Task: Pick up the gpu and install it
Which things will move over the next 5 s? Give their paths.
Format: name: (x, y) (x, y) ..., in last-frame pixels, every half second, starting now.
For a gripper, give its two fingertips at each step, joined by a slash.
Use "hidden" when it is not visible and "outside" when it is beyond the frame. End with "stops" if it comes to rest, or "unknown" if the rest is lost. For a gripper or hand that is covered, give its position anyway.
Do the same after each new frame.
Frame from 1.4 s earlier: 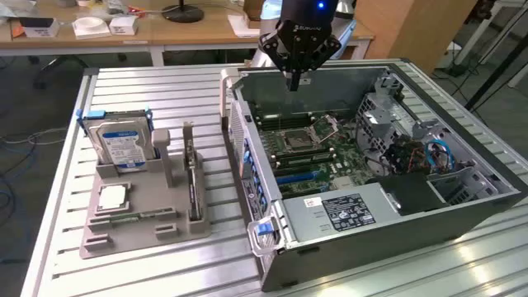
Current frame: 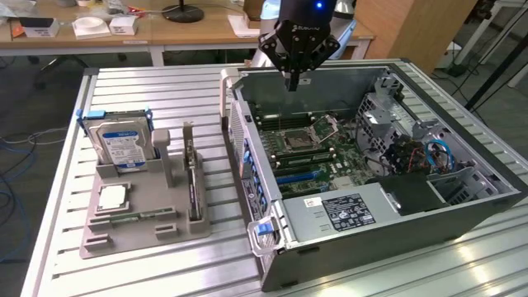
gripper: (290, 89)/(289, 89) (286, 89)/(286, 89) (281, 90)/(281, 90) (276, 90)/(276, 90) (270, 91)/(270, 91) (265, 91)/(265, 91) (259, 92)/(259, 92) (253, 93)/(253, 93) (246, 93)/(246, 93) (240, 94)/(240, 94) (234, 94)/(234, 94)

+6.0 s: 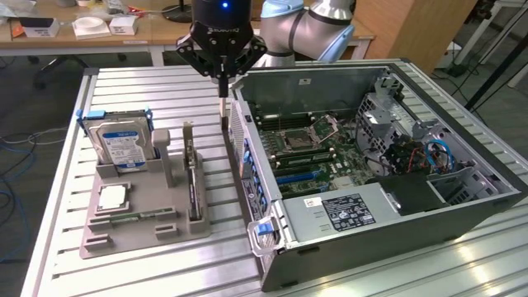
gripper: (223, 95)/(222, 95) (216, 96)/(216, 96) (210, 97)/(210, 97) (204, 97)/(204, 97) (199, 98)/(198, 98) (194, 98)/(194, 98) (194, 98)/(194, 98) (194, 101)/(194, 101) (194, 104)/(193, 104) (194, 107)/(193, 107) (193, 109)/(193, 109)

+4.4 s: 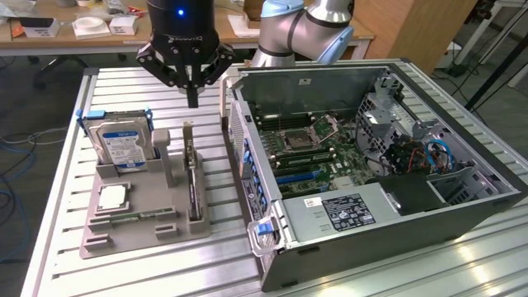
gripper: (194, 106)/(193, 106) (193, 109)/(193, 109) (193, 109)/(193, 109) (191, 110)/(191, 110) (190, 113)/(190, 113) (190, 115)/(190, 115) (190, 115)/(190, 115) (190, 115)/(190, 115) (192, 115)/(188, 115) (198, 115)/(182, 115) (201, 118)/(179, 119)

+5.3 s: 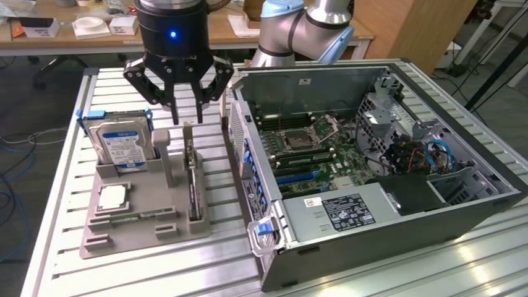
gripper: (199, 121)/(178, 122) (196, 126)/(175, 128) (195, 131)/(174, 132) (194, 135)/(173, 137) (193, 139)/(172, 141) (192, 143)/(172, 145) (193, 148)/(173, 149) (195, 153)/(175, 155) (197, 156)/(178, 158) (199, 156)/(176, 158) (201, 159)/(174, 161)

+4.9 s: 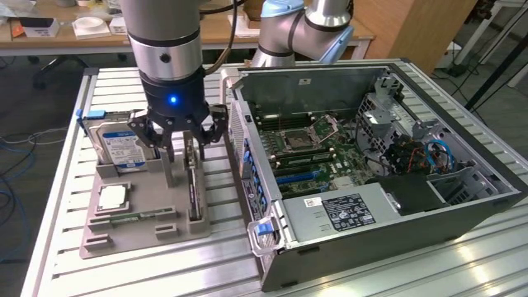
gripper: (201, 158)/(174, 160) (202, 163)/(175, 165) (203, 168)/(176, 170) (205, 172)/(179, 174) (206, 175)/(179, 178) (206, 180)/(180, 183) (206, 182)/(181, 185) stops

